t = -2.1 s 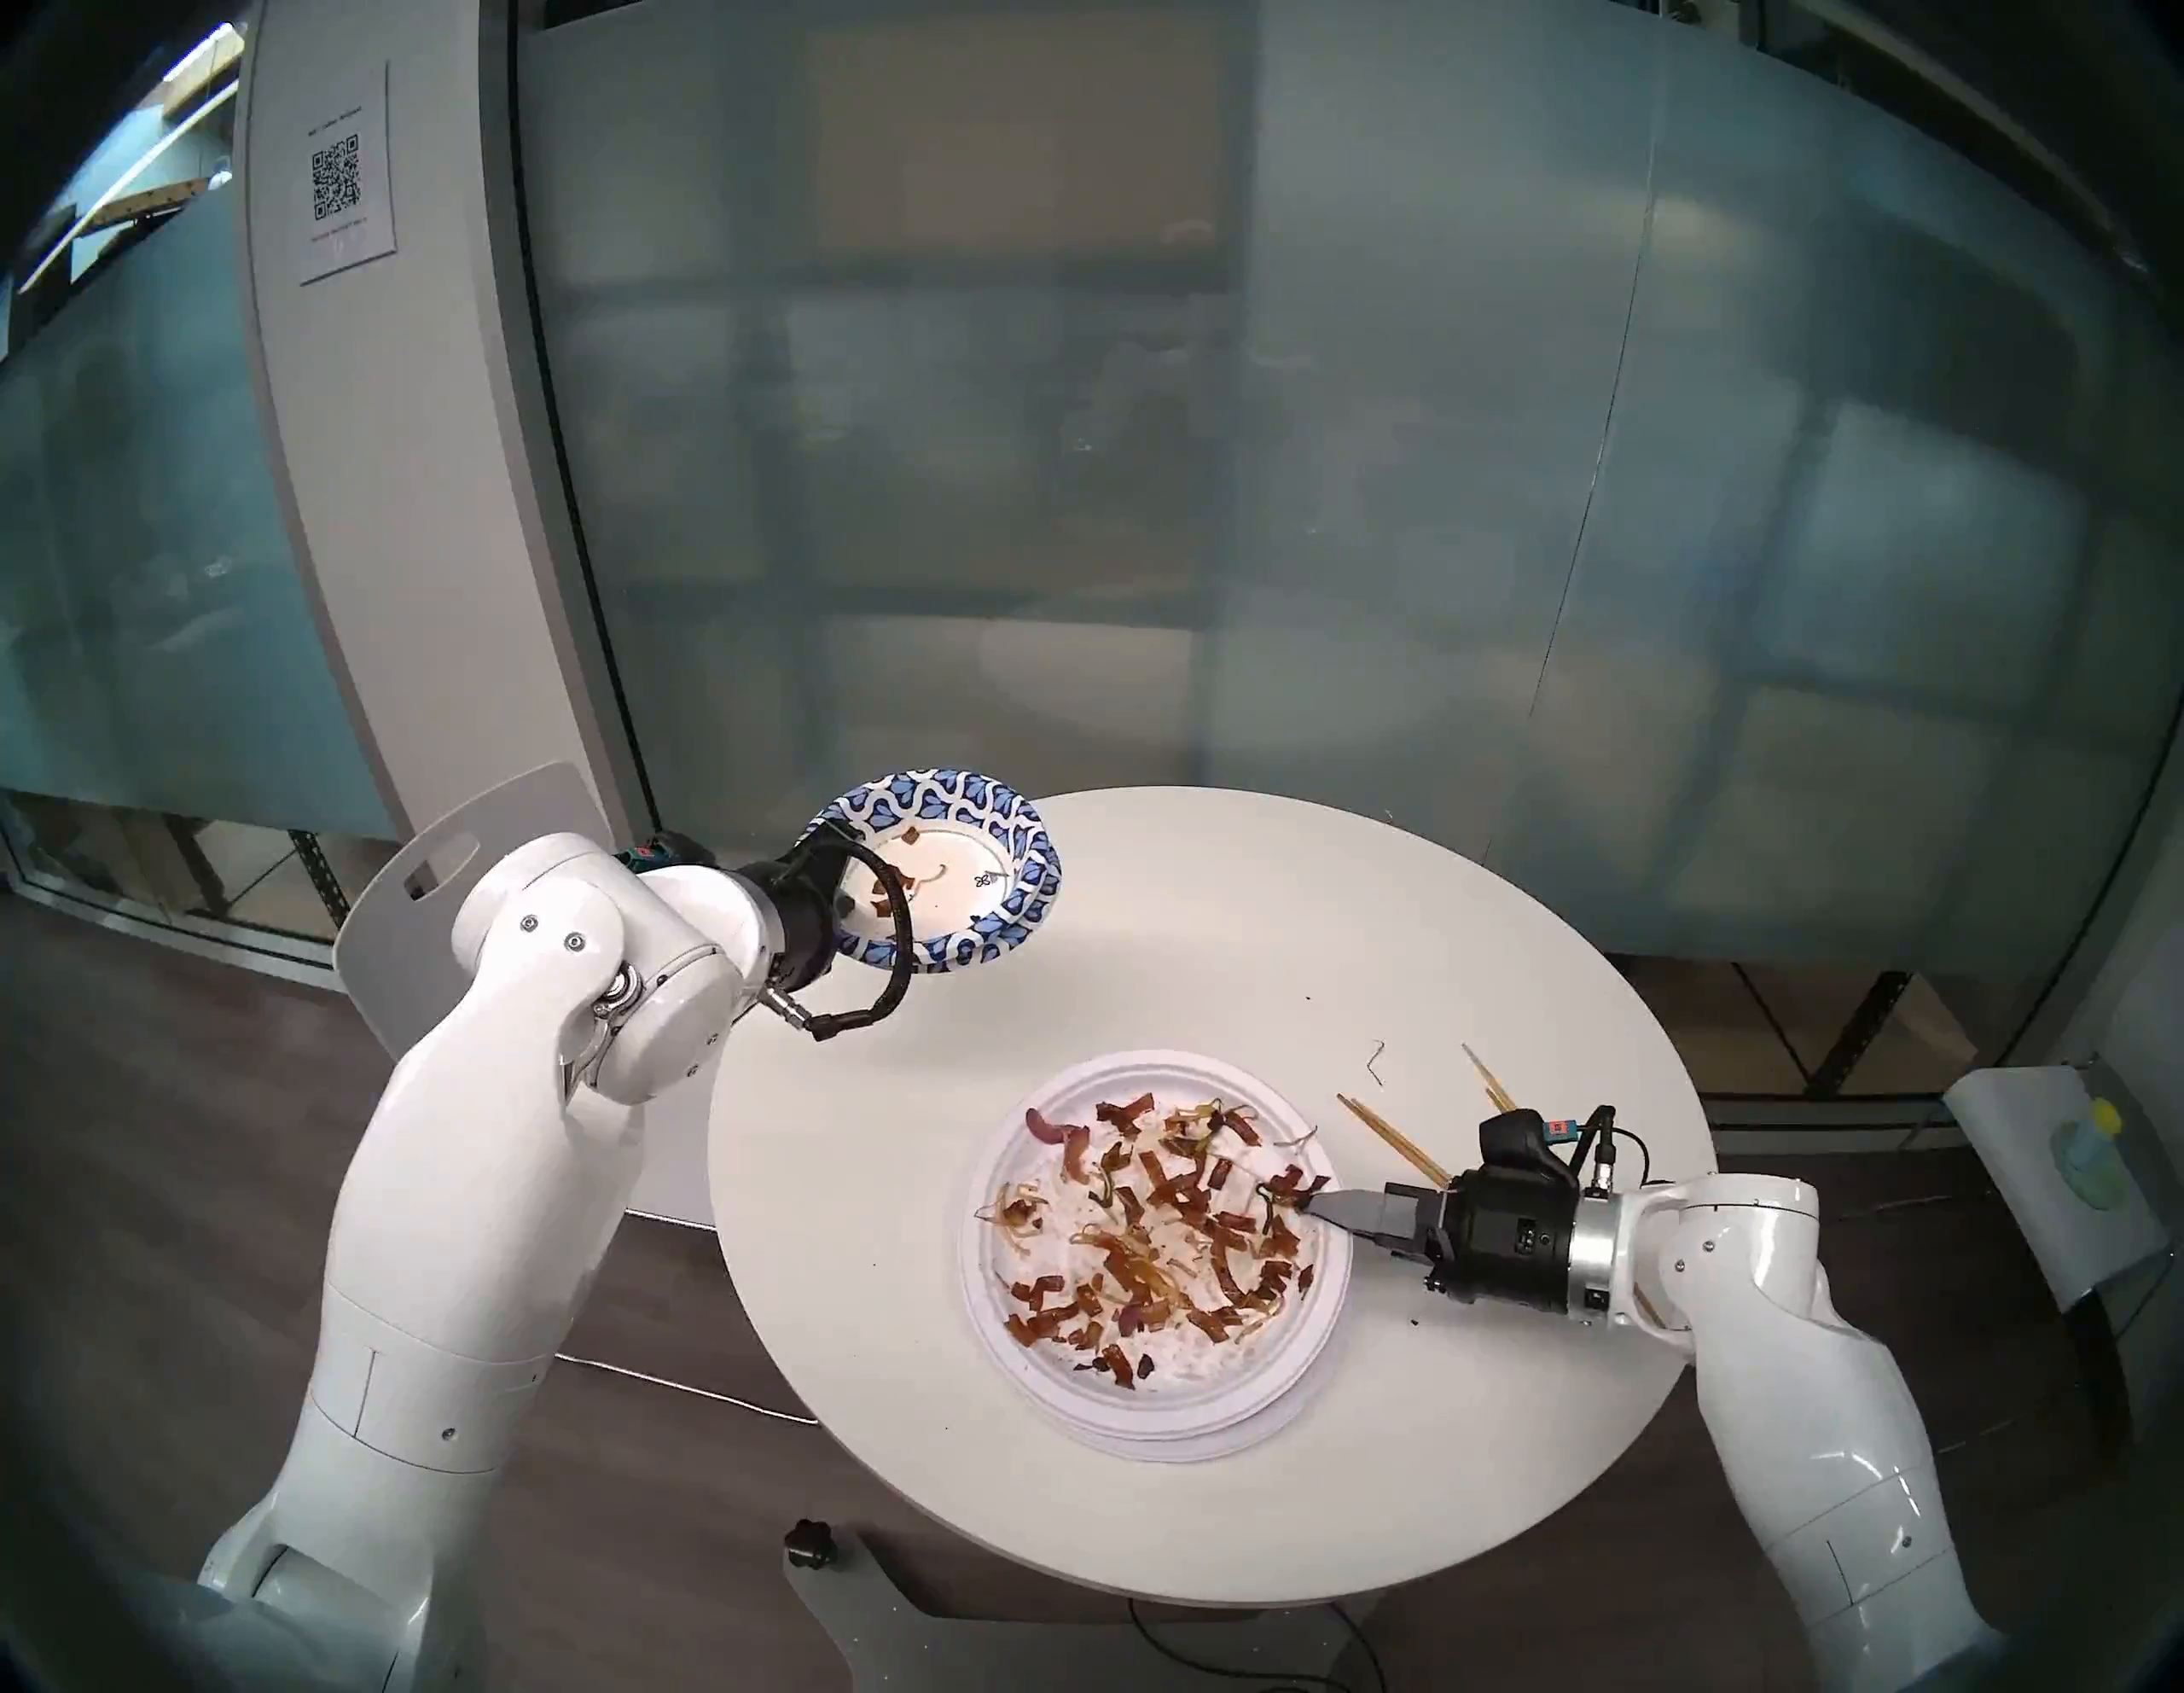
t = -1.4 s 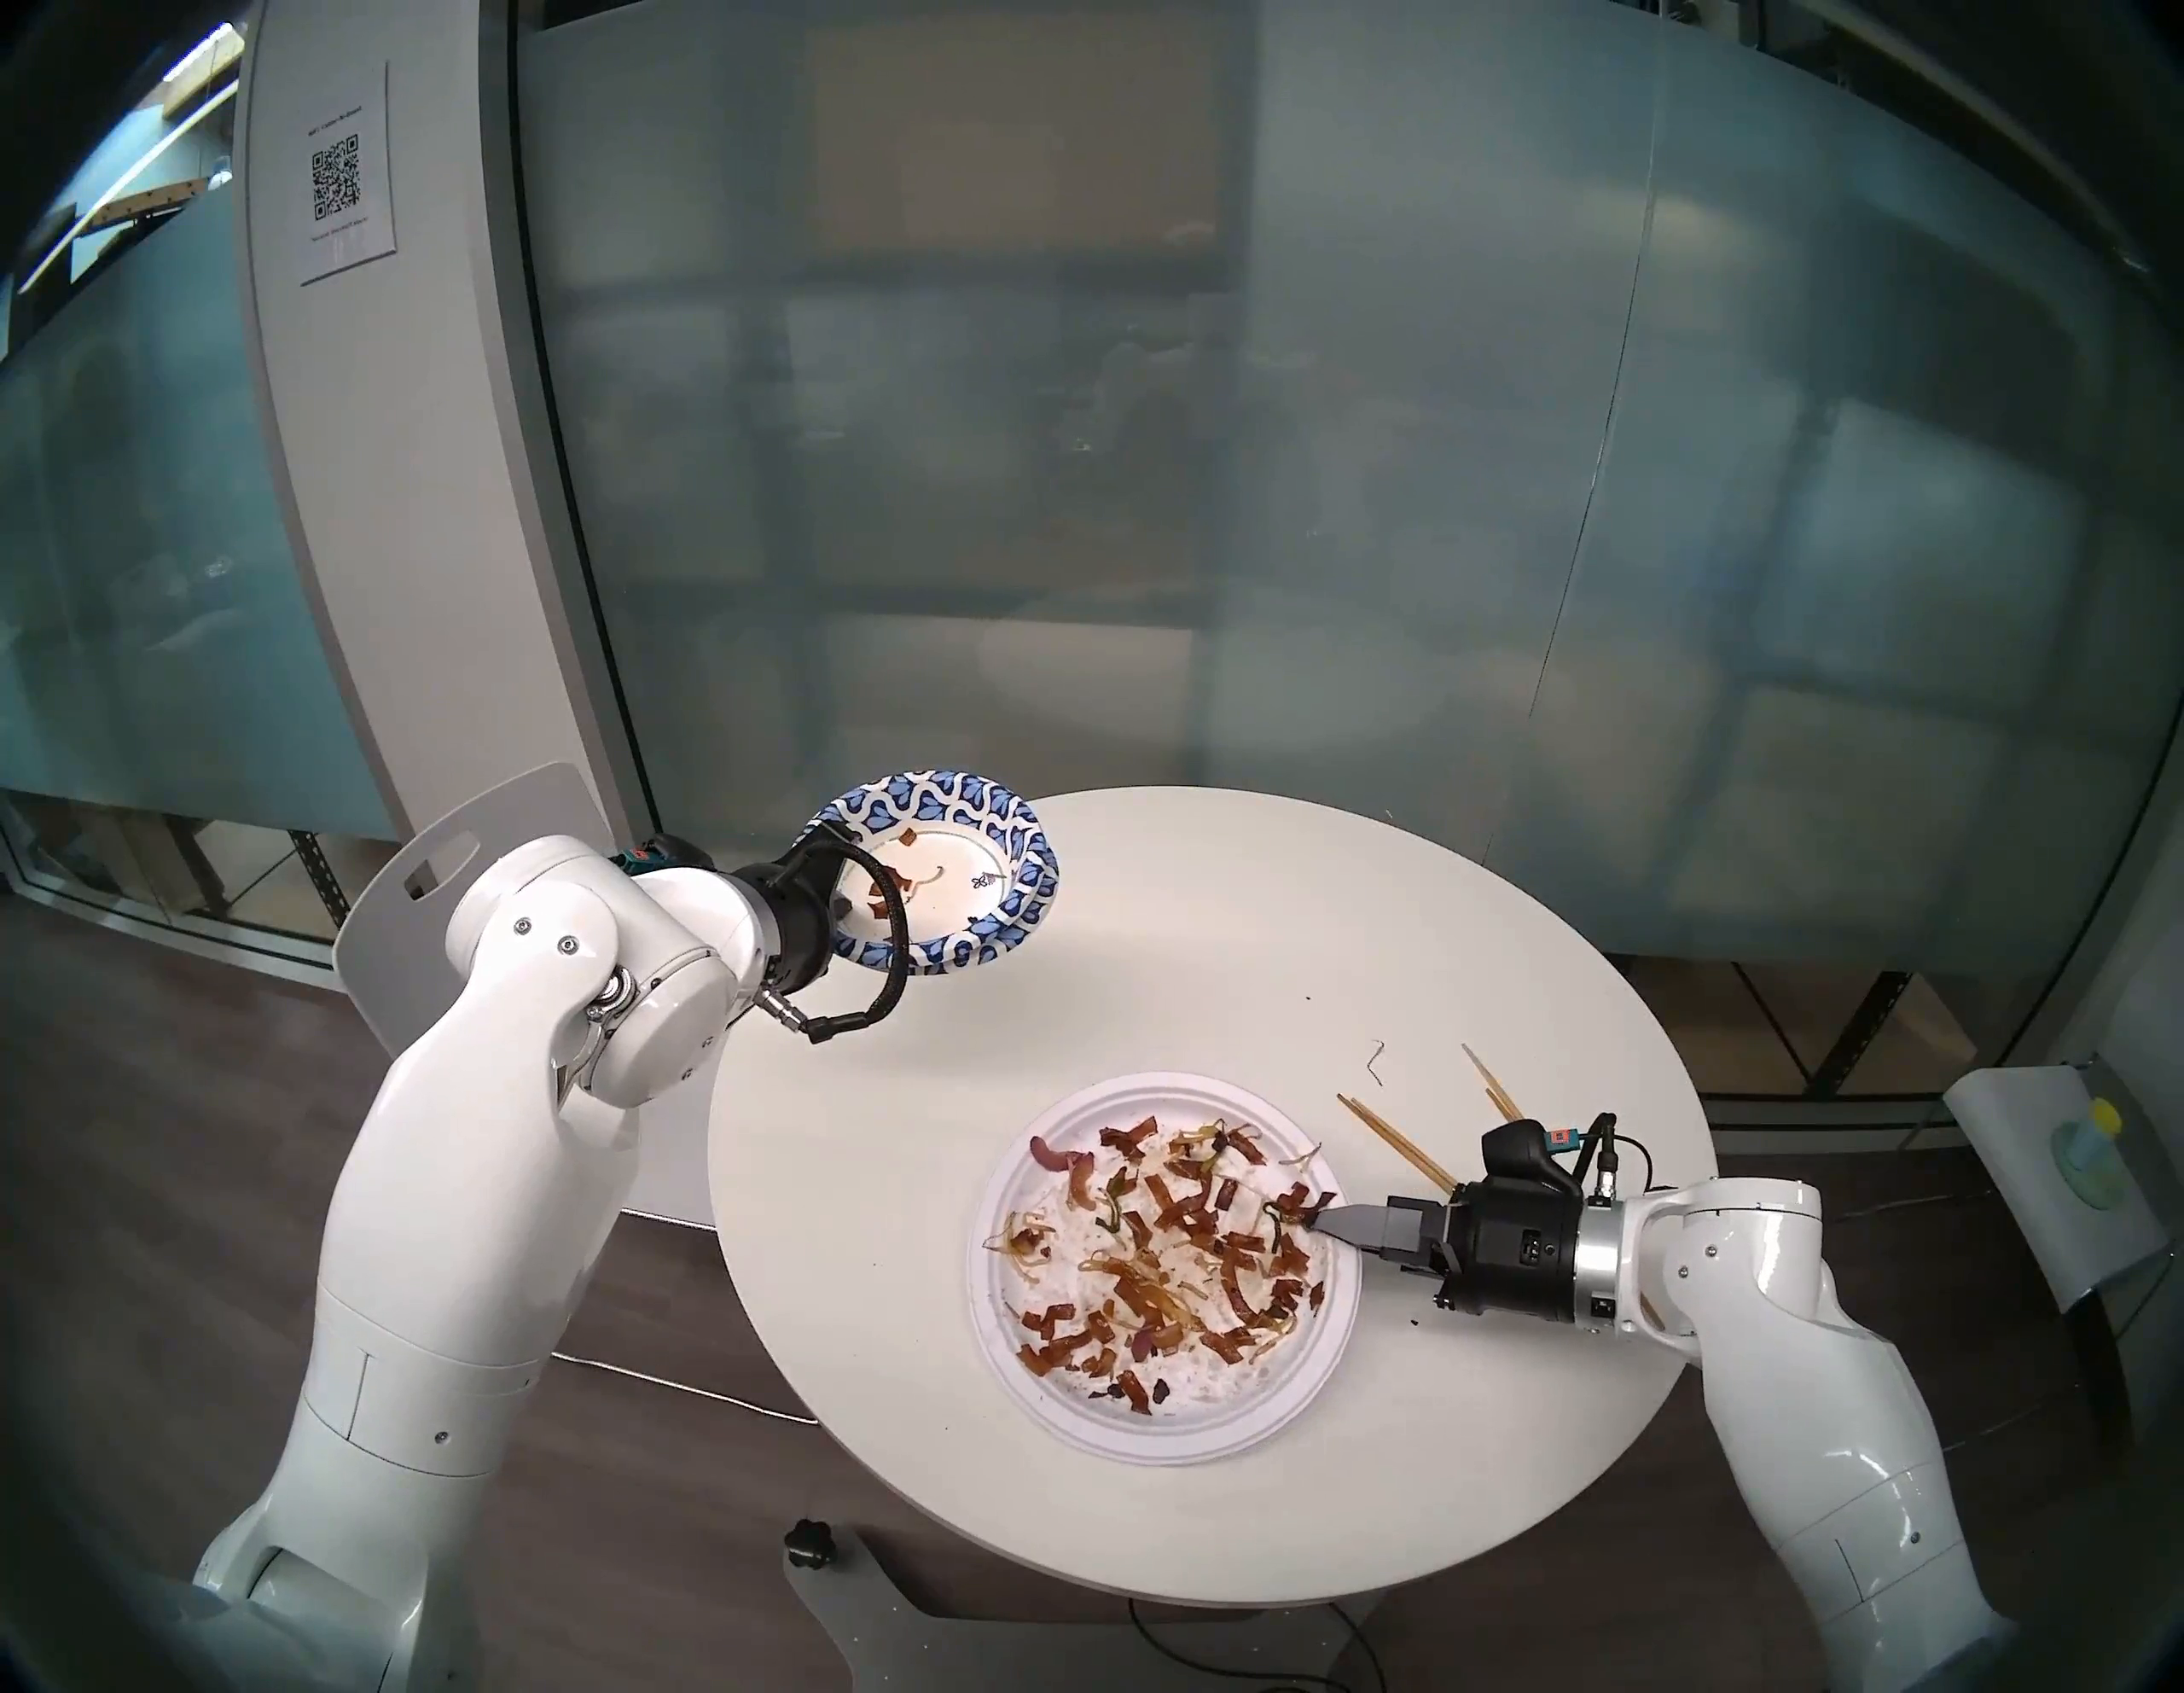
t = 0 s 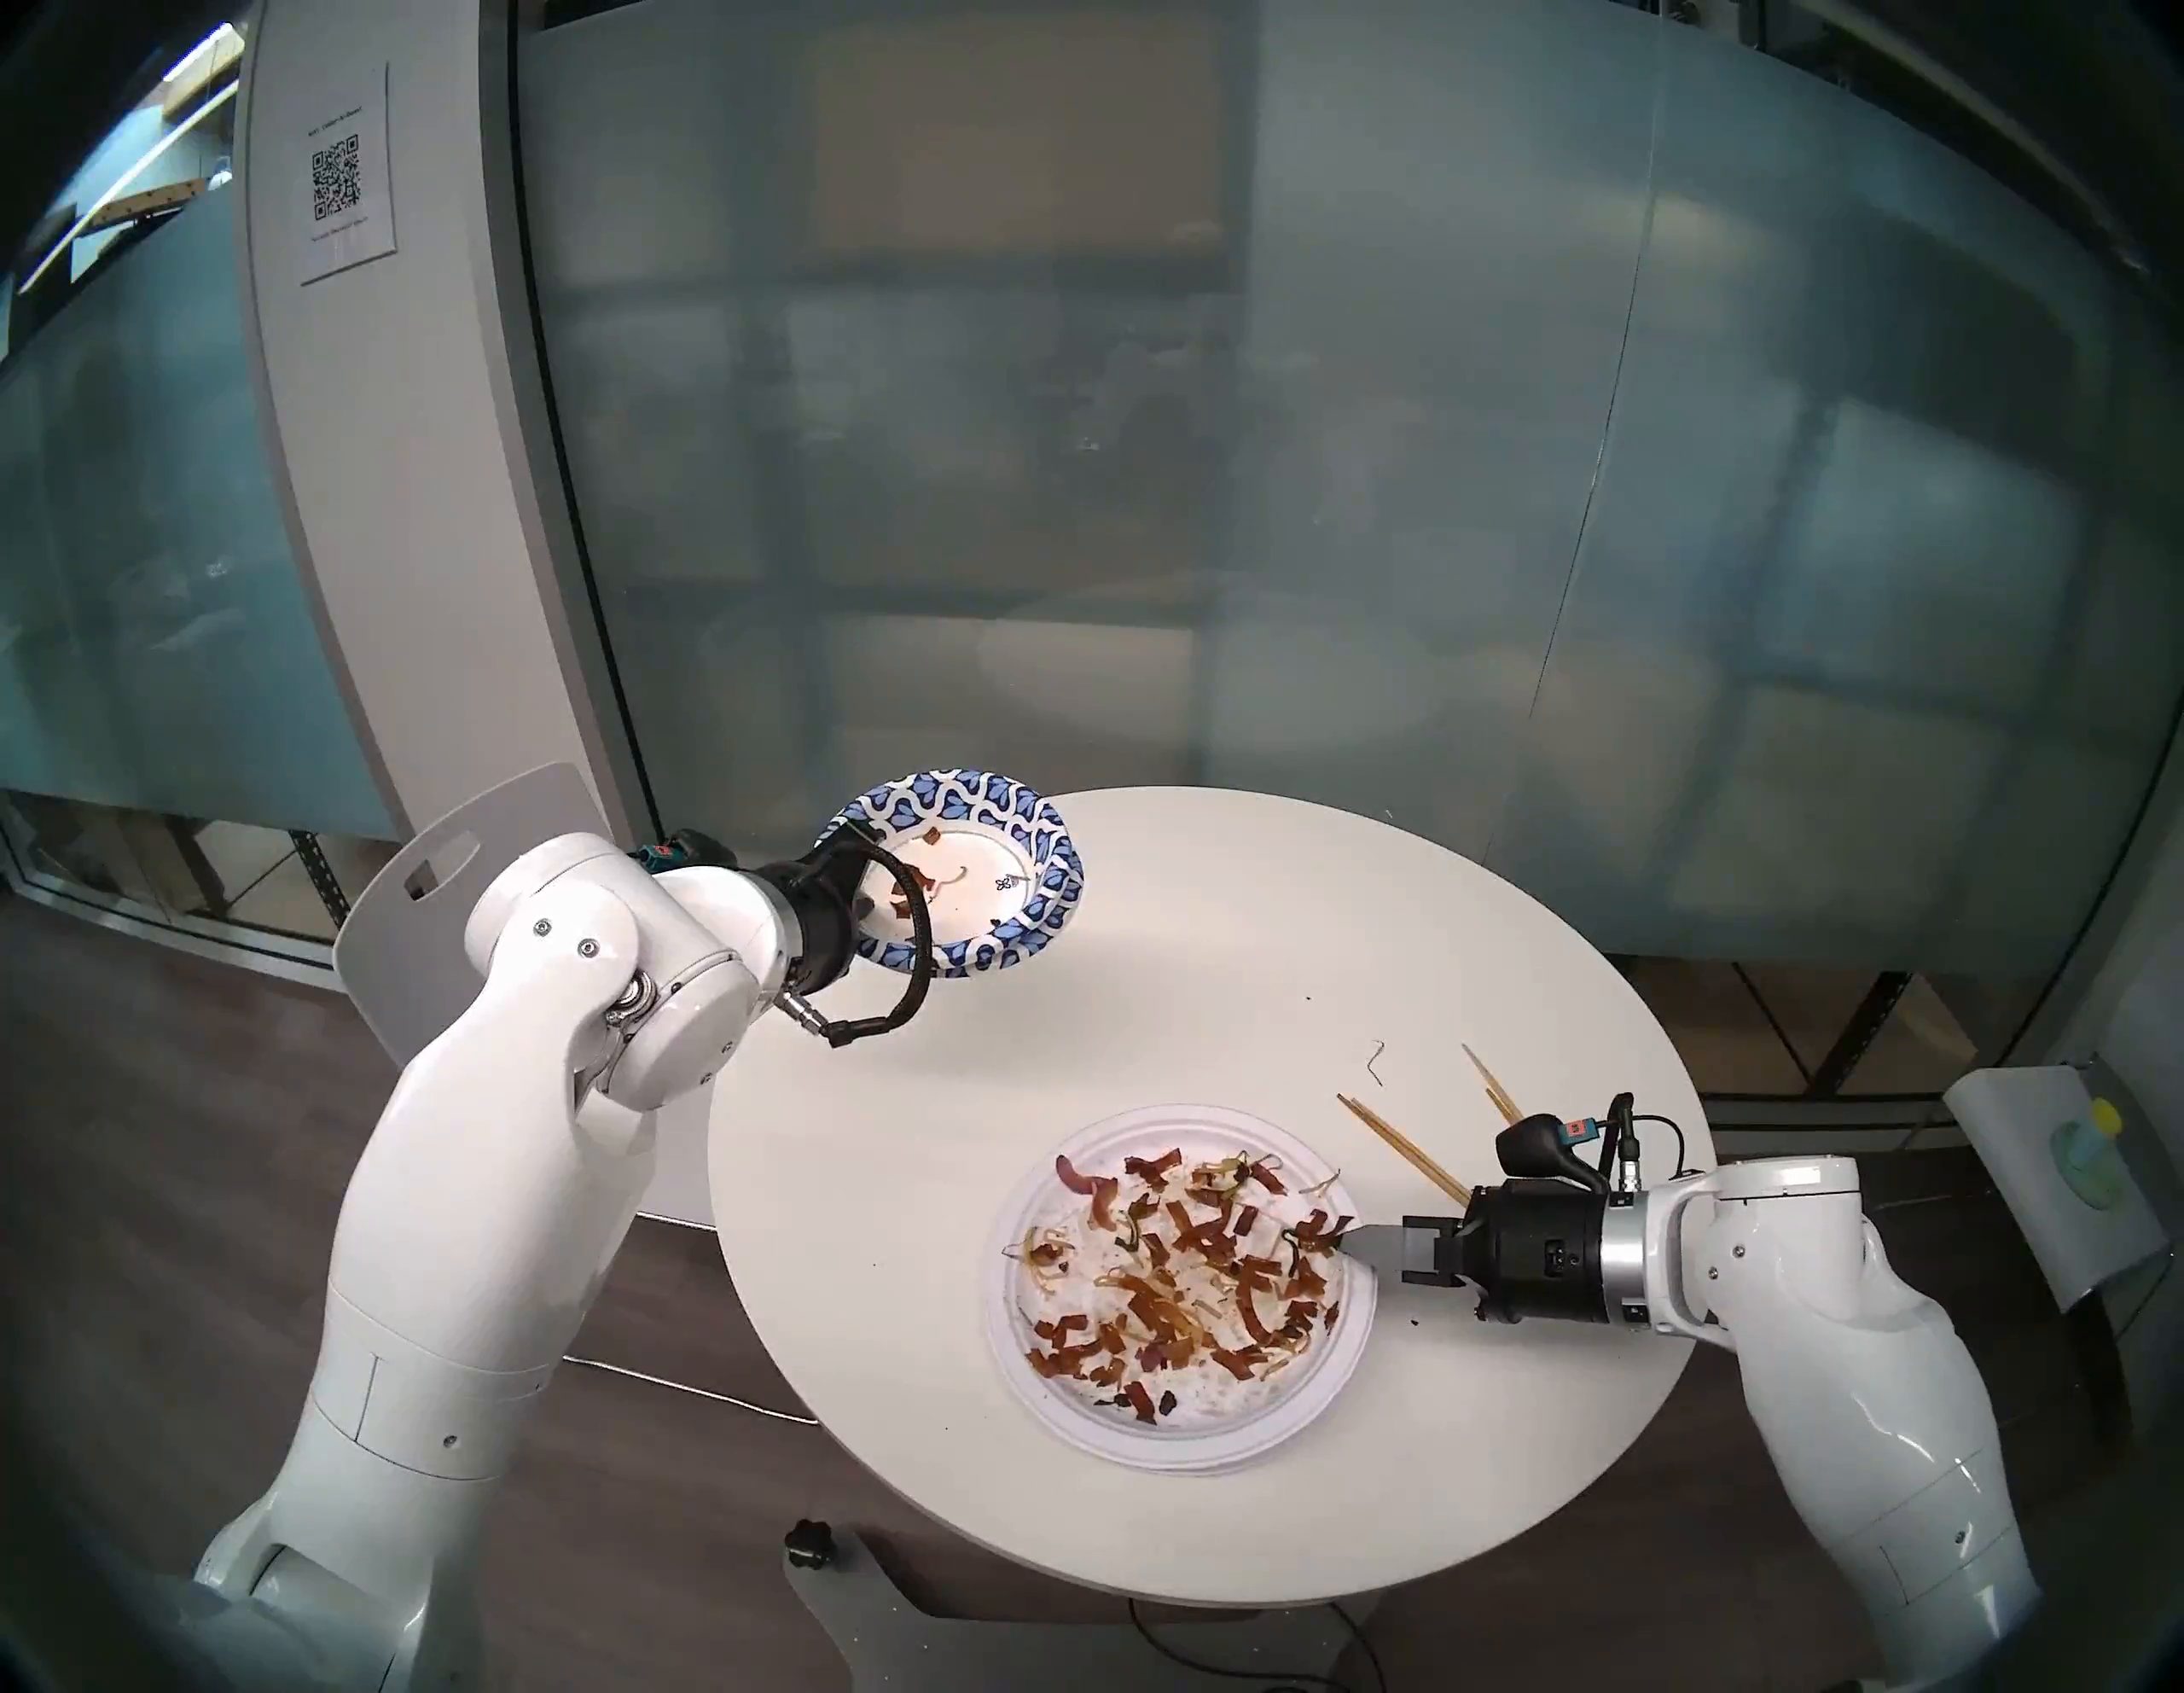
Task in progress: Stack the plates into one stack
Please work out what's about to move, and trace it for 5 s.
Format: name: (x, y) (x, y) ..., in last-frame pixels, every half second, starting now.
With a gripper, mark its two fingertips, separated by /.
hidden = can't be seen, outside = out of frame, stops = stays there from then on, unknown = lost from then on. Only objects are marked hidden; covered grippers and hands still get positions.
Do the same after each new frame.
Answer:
blue patterned paper plate: (955, 874) (956, 870) (977, 869) (1023, 911) (1072, 986) (1092, 1085) (1143, 1161) (1174, 1212) (1153, 1238) stops
robot's left gripper: (855, 911)/(865, 897) (855, 908)/(866, 894) (866, 894)/(876, 880) (921, 937)/(933, 924) (967, 1004)/(980, 991) (985, 1094)/(999, 1083) (1033, 1163)/(1047, 1152) (1061, 1205)/(1076, 1195) (1038, 1239)/(1053, 1229) stops
robot's right gripper: (1348, 1238)/(1330, 1238) (1372, 1221)/(1333, 1230) (1418, 1175)/(1367, 1197) (1461, 1148)/(1385, 1184) (1525, 1155)/(1436, 1189) (1593, 1188)/(1496, 1221) (1610, 1204)/(1511, 1235) (1639, 1223)/(1539, 1252) (1634, 1234)/(1535, 1262) (1620, 1223)/(1522, 1253) (1616, 1215)/(1519, 1244)

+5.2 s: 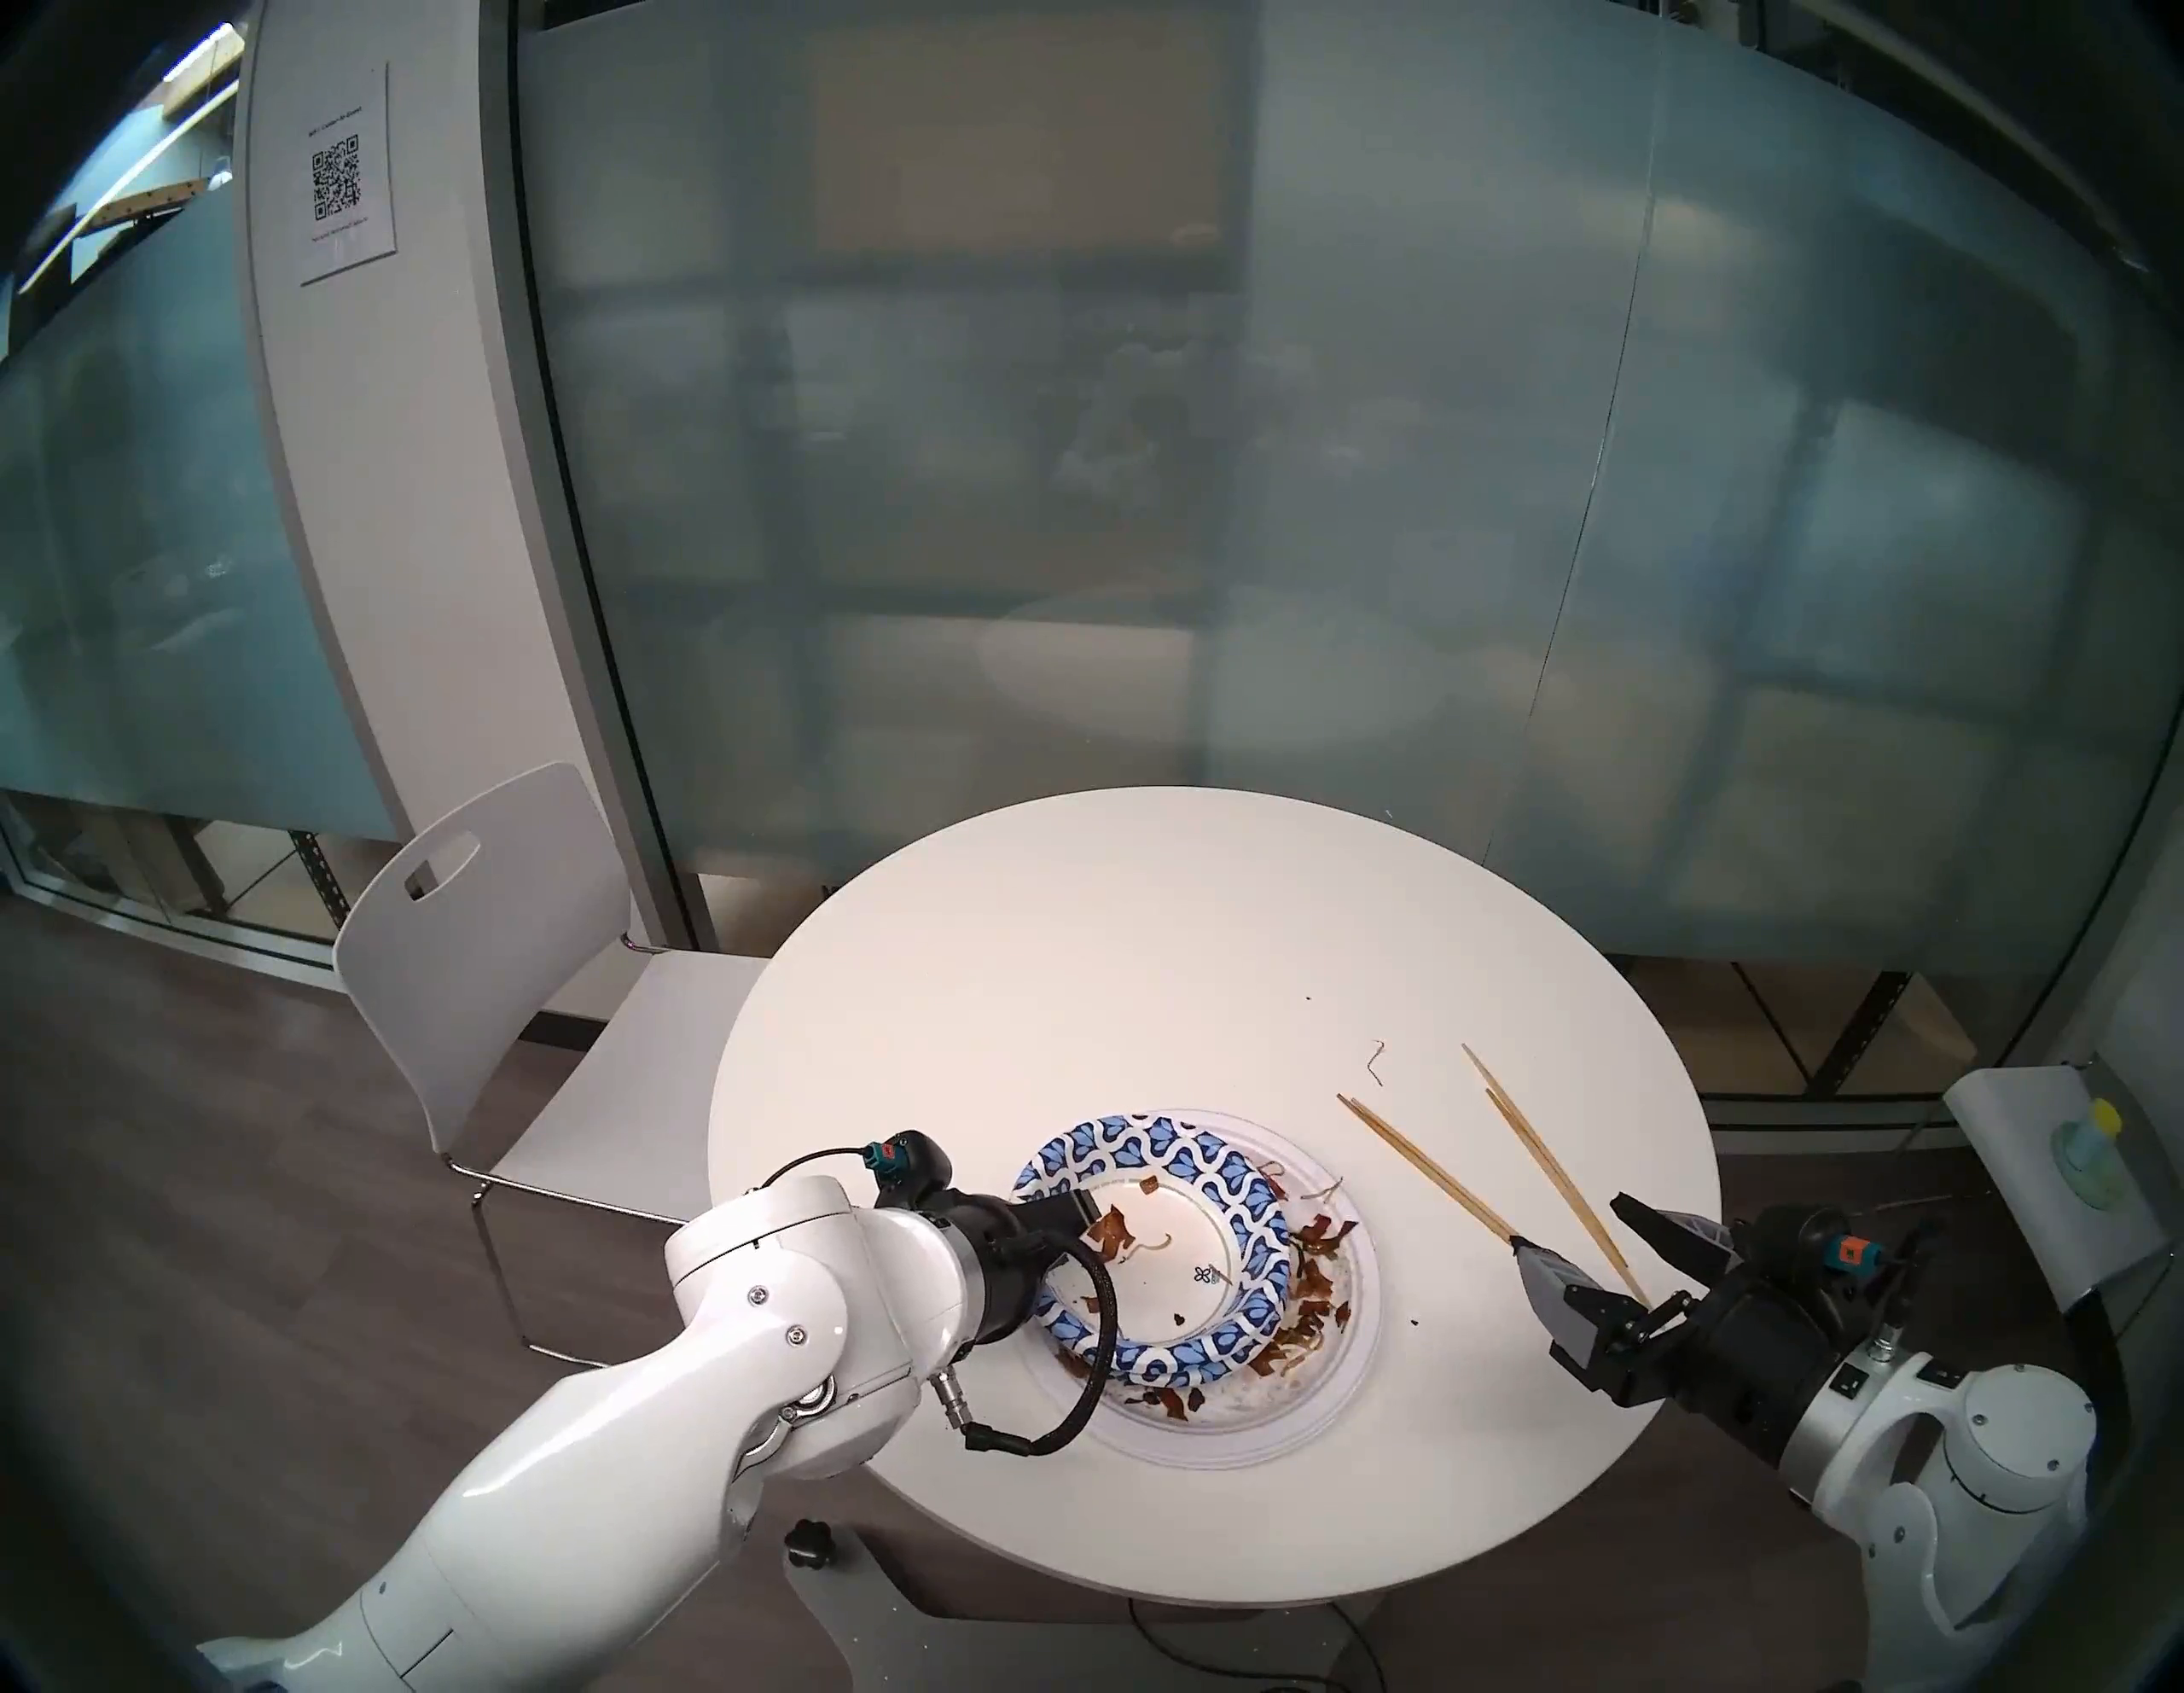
robot's left gripper: (1041, 1240)/(1062, 1228) (1037, 1245)/(1067, 1229) (1014, 1246)/(1064, 1223) (989, 1220)/(1048, 1197) (945, 1190)/(1010, 1163) (933, 1100)/(998, 1075) (949, 1089)/(1019, 1068) (909, 1054)/(986, 1030) (892, 1050)/(986, 1017) stops
robot's right gripper: (1610, 1210)/(1513, 1240) (1607, 1204)/(1510, 1233) (1603, 1198)/(1506, 1227) (1603, 1195)/(1506, 1224) (1597, 1197)/(1501, 1224) (1603, 1212)/(1508, 1238) (1623, 1256)/(1534, 1290) (1605, 1253)/(1526, 1292) (1577, 1248)/(1505, 1292) (1567, 1243)/(1502, 1292) (1543, 1229)/(1483, 1285)

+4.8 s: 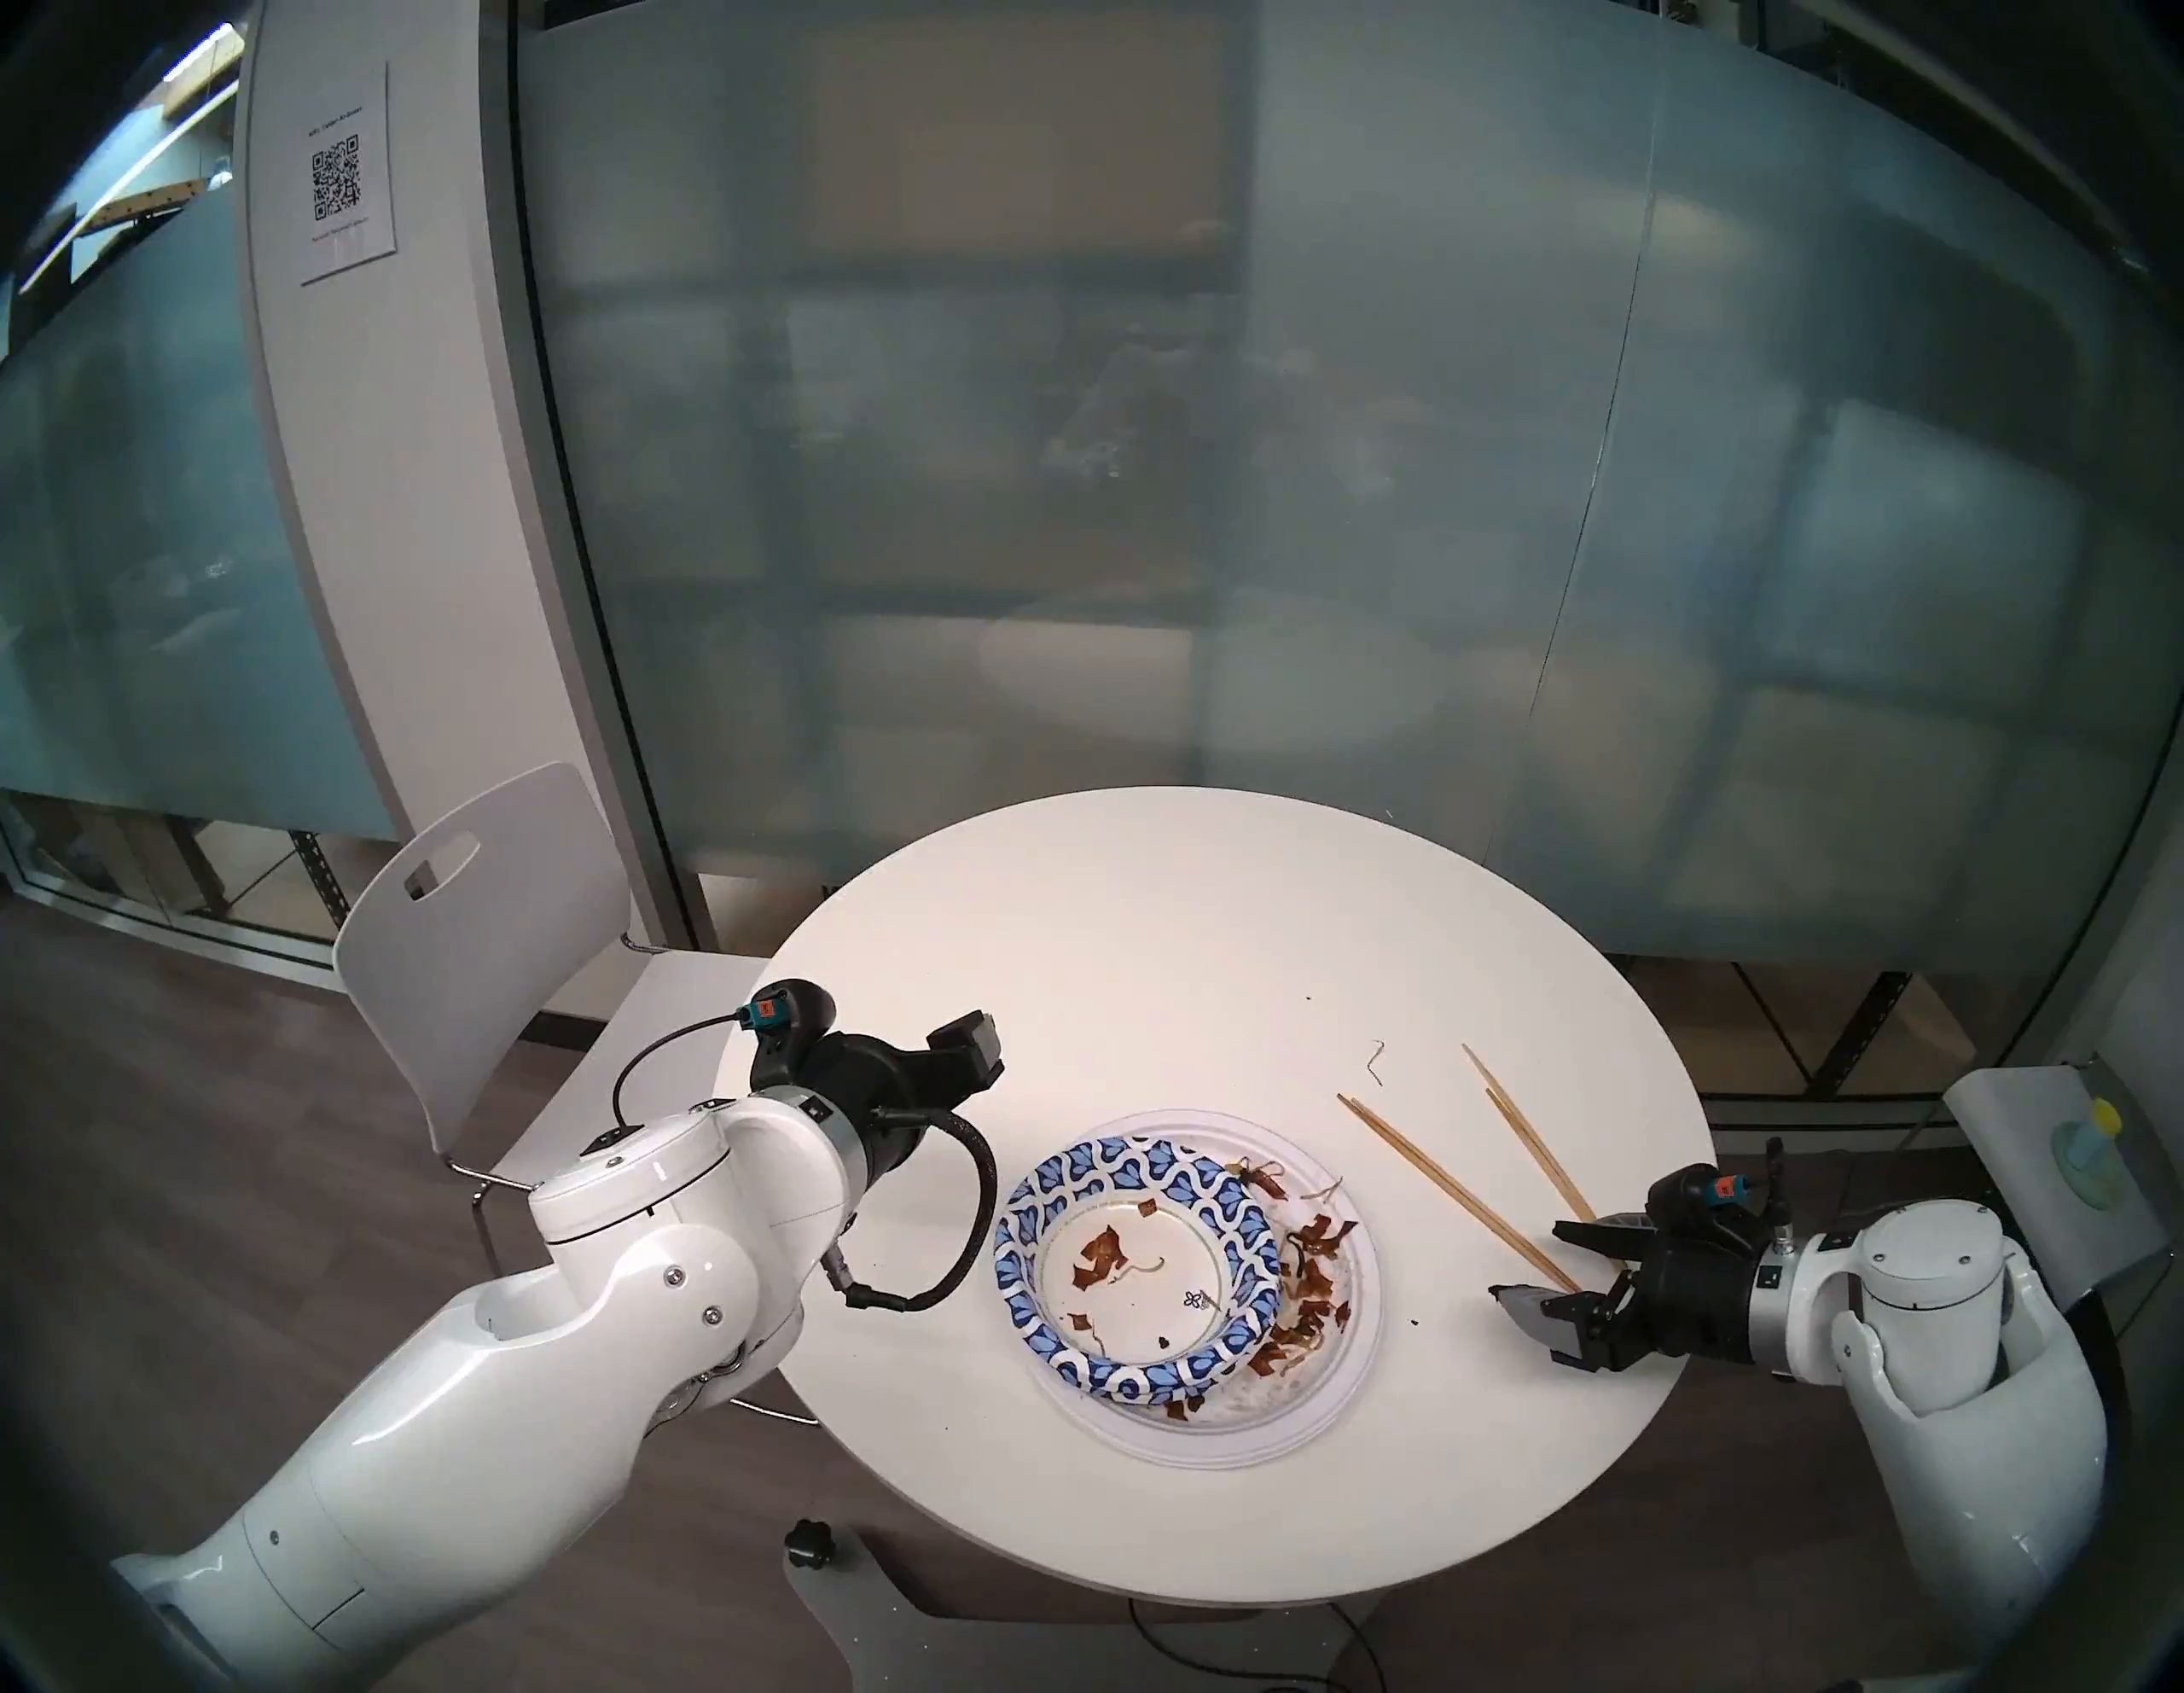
robot's right gripper: (1555, 1234)/(1492, 1287) (1547, 1187)/(1487, 1248) (1528, 1179)/(1473, 1247) (1521, 1145)/(1466, 1213) (1504, 1128)/(1452, 1195) (1506, 1129)/(1454, 1194) (1540, 1134)/(1482, 1195) (1505, 1151)/(1449, 1215) (1509, 1157)/(1454, 1222) (1536, 1161)/(1478, 1220) (1555, 1165)/(1495, 1220)

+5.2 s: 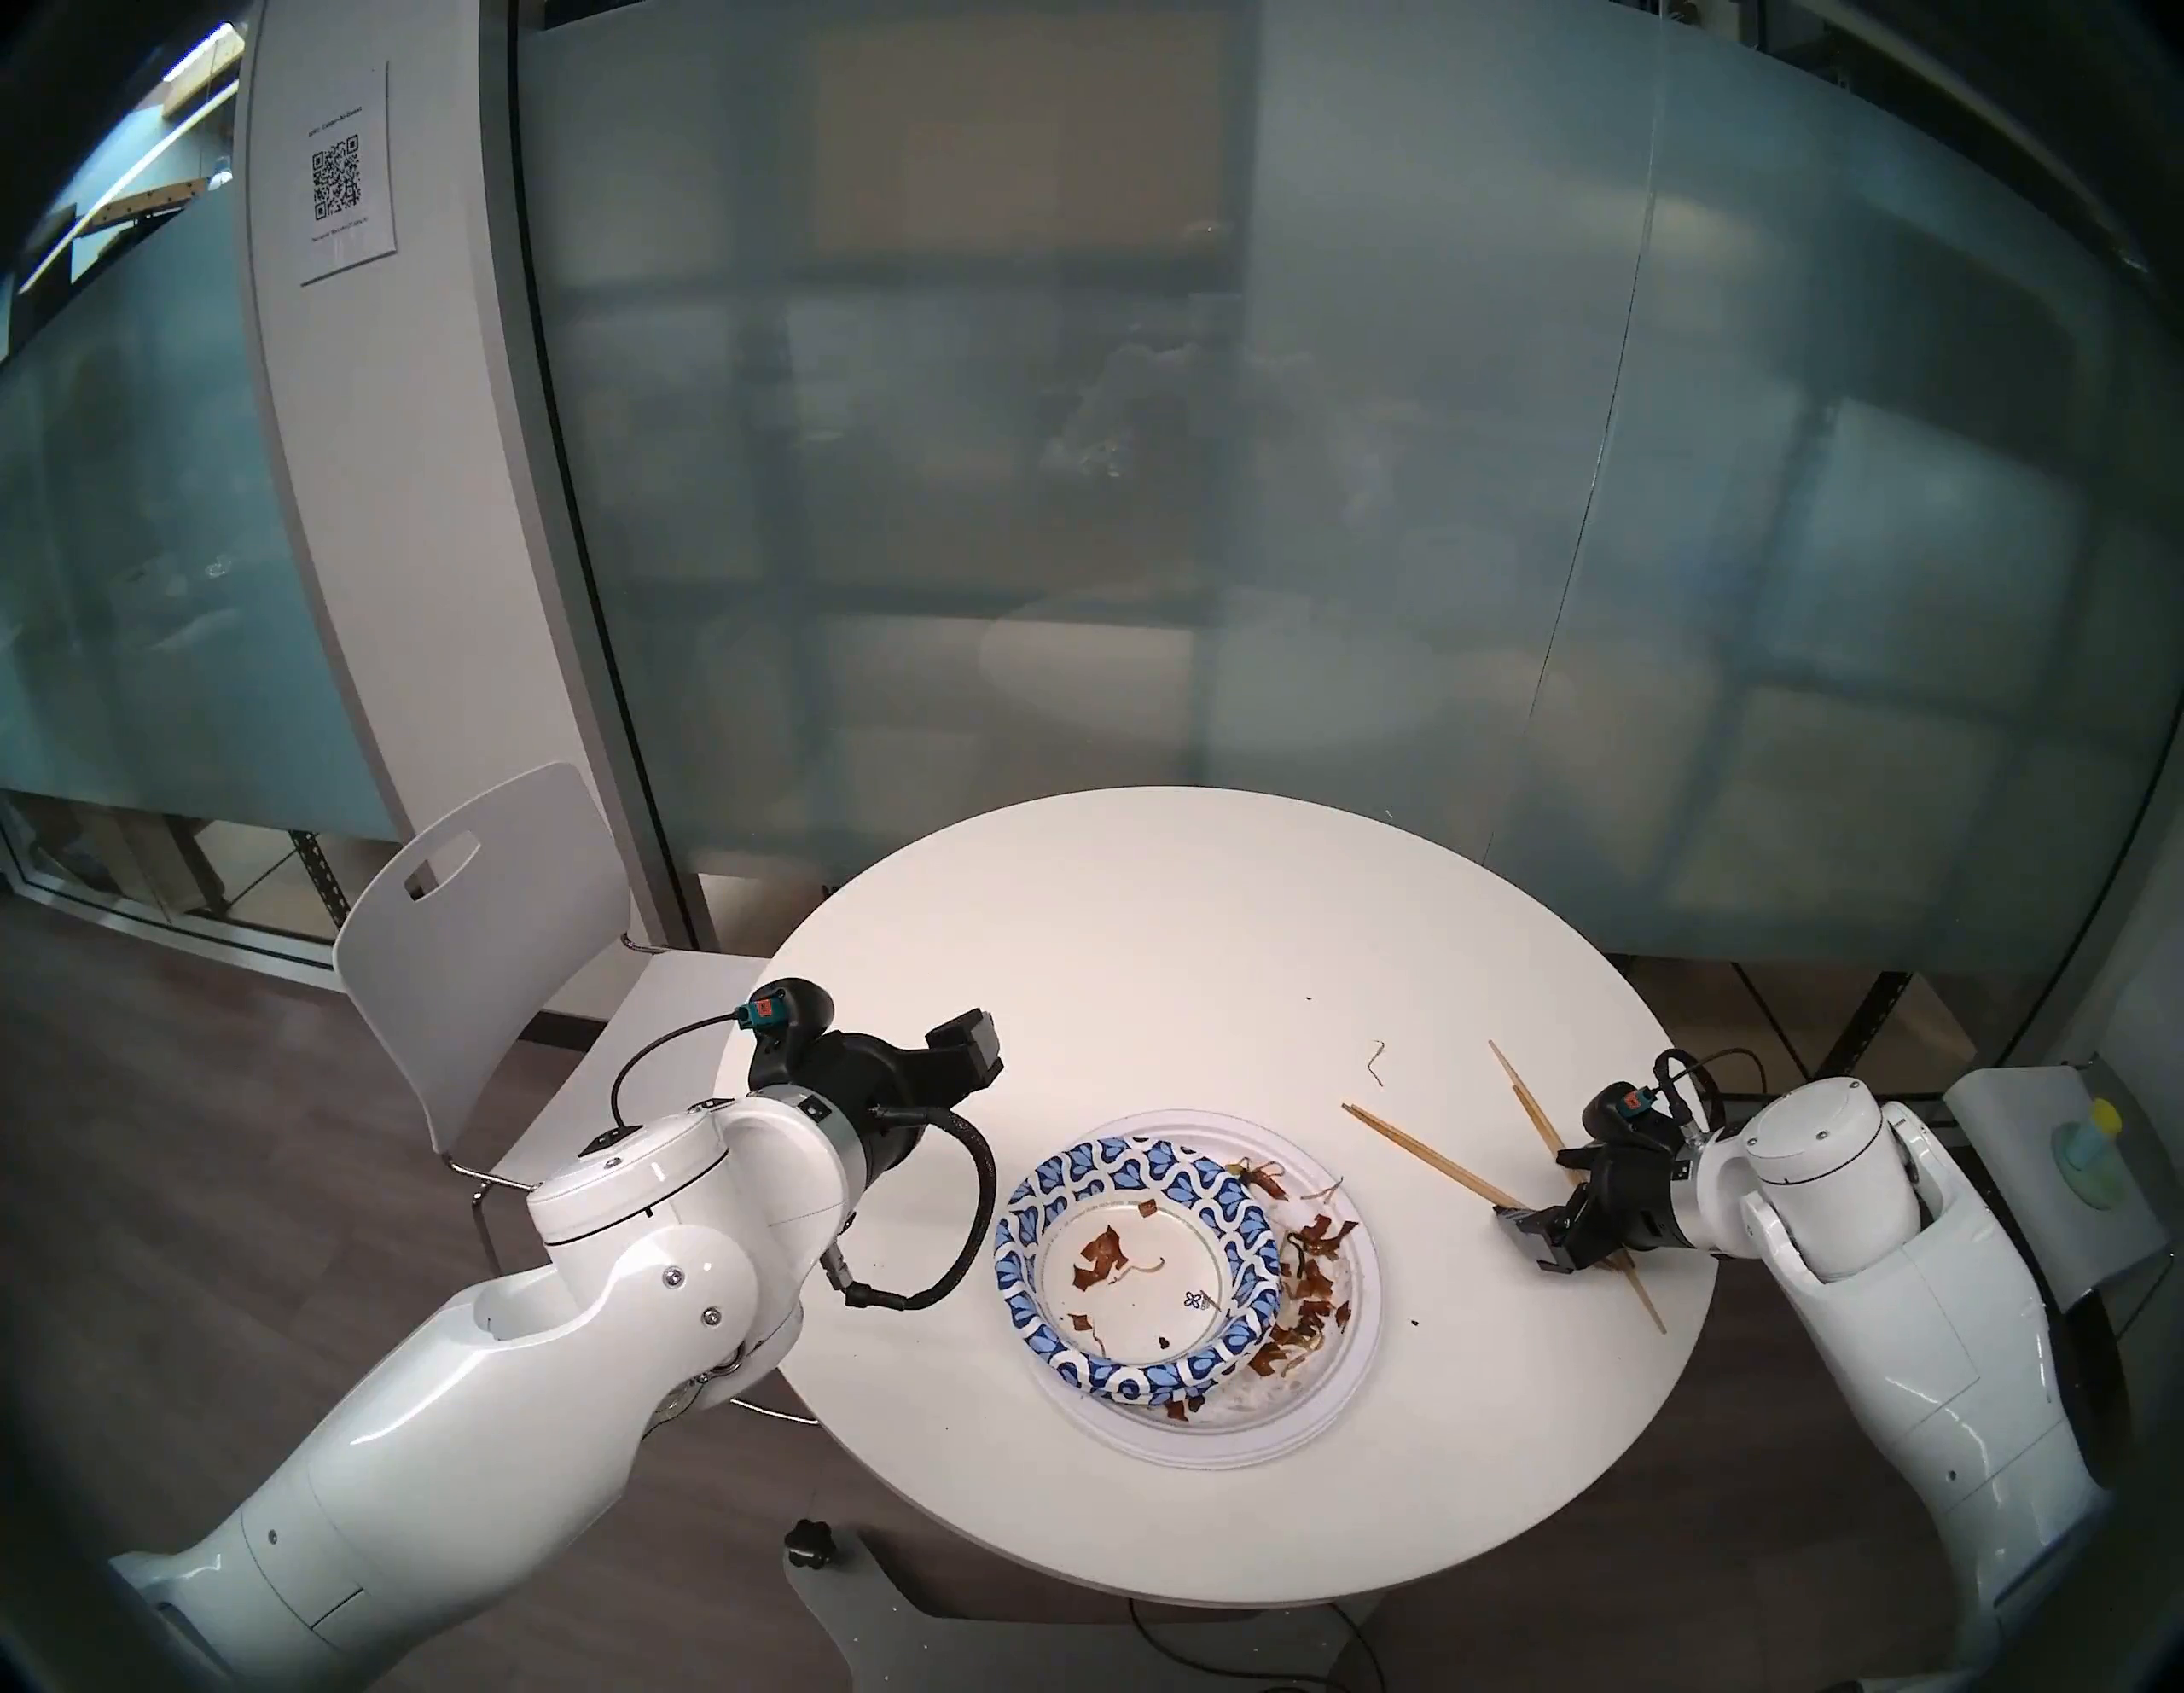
robot's right gripper: (1558, 1162)/(1498, 1217) (1562, 1161)/(1501, 1215) (1576, 1159)/(1515, 1212) (1572, 1131)/(1510, 1173) (1630, 1139)/(1574, 1159) (1620, 1168)/(1567, 1182) (1602, 1166)/(1551, 1178) (1583, 1164)/(1534, 1176) (1556, 1151)/(1509, 1166) (1535, 1156)/(1489, 1175) (1517, 1164)/(1471, 1187)

